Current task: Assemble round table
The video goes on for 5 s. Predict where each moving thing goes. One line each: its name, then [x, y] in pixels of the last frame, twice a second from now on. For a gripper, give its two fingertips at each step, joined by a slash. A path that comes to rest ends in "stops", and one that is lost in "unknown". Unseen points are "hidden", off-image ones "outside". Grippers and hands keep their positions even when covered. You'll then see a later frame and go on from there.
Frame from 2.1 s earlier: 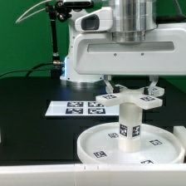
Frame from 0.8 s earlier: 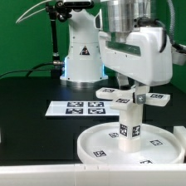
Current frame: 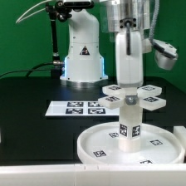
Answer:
gripper: [131, 95]/[132, 102] [134, 94]/[131, 104] [137, 79]/[137, 86] [132, 79]/[150, 86] [126, 82]/[157, 85] [123, 82]/[161, 81] [124, 84]/[159, 79] [126, 87]/[150, 79] [130, 88]/[142, 80] [130, 92]/[135, 82] [128, 96]/[134, 85]

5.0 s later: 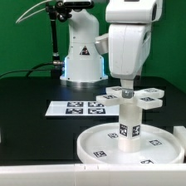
white cross-shaped table base: [130, 97] [130, 97] [128, 97] [127, 97] [126, 97] [127, 97] [128, 97] [128, 98] [128, 99] [129, 99] [132, 99]
white cylindrical table leg: [130, 127] [130, 127] [128, 127] [127, 127] [125, 127] [125, 127] [125, 127] [126, 127] [126, 127] [128, 127] [130, 128]
white round tabletop: [130, 147] [130, 147] [128, 147] [127, 147] [126, 147] [125, 147] [125, 147] [126, 147] [127, 147] [128, 147] [130, 147]
gripper: [128, 96]/[134, 85] [125, 102]/[131, 91] [125, 102]/[130, 93] [124, 101]/[130, 94] [117, 100]/[133, 95] [115, 99]/[136, 96] [115, 97]/[139, 97] [116, 98]/[139, 100] [119, 97]/[137, 101] [125, 97]/[135, 102] [129, 96]/[134, 102]

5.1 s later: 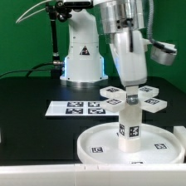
gripper: [130, 96]/[133, 102] [134, 96]/[128, 102] [136, 88]/[128, 95] [137, 84]/[132, 90] [133, 85]/[150, 89] [127, 86]/[157, 88] [125, 87]/[163, 85] [124, 89]/[159, 85] [129, 92]/[151, 86] [128, 94]/[141, 86] [128, 96]/[138, 88]

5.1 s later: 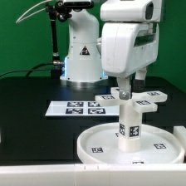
gripper: [127, 97]/[137, 89] [125, 101]/[136, 93] [124, 104]/[135, 95] [125, 103]/[133, 96] [120, 102]/[137, 97] [118, 100]/[140, 98] [117, 99]/[141, 99] [119, 98]/[142, 101] [121, 97]/[141, 101] [124, 97]/[139, 102] [124, 79]/[149, 84]

